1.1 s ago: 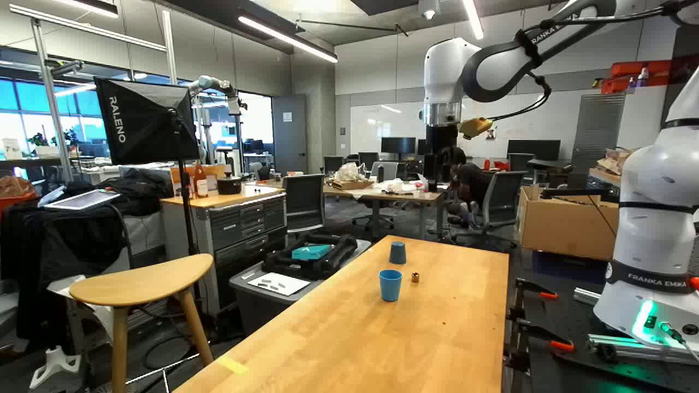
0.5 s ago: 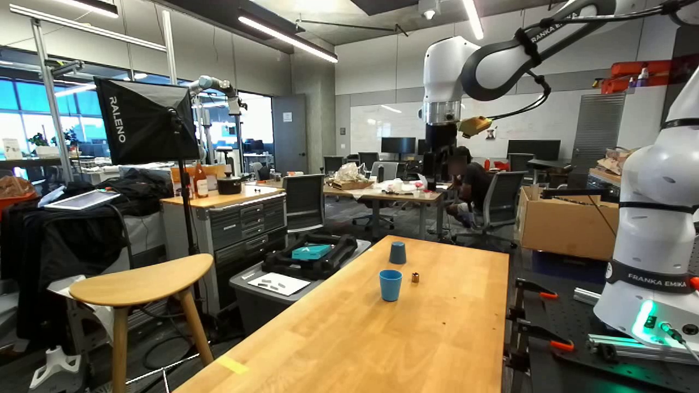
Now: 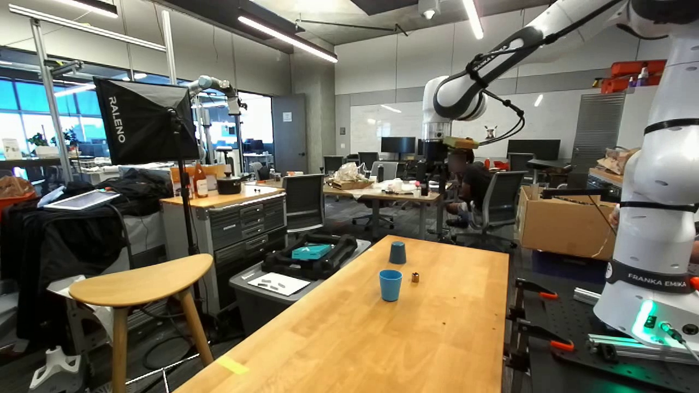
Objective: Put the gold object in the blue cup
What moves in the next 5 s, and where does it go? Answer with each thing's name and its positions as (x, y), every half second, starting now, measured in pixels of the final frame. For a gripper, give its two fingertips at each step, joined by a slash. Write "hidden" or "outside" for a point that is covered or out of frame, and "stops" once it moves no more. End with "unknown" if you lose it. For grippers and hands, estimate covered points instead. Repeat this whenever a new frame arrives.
small gold object: (415, 277) (415, 277) (415, 277) (415, 277) (417, 277) (405, 260) (392, 250) (391, 262) hidden hidden hidden
gripper: (441, 193)/(426, 196) (429, 229)/(412, 231) (425, 262)/(408, 266) (425, 275)/(408, 280) (425, 278)/(417, 280) (411, 268)/(405, 268) (393, 251)/(387, 249) (396, 268)/(390, 267) (397, 274)/(389, 273) (400, 268)/(383, 266) (411, 233)/(400, 233)

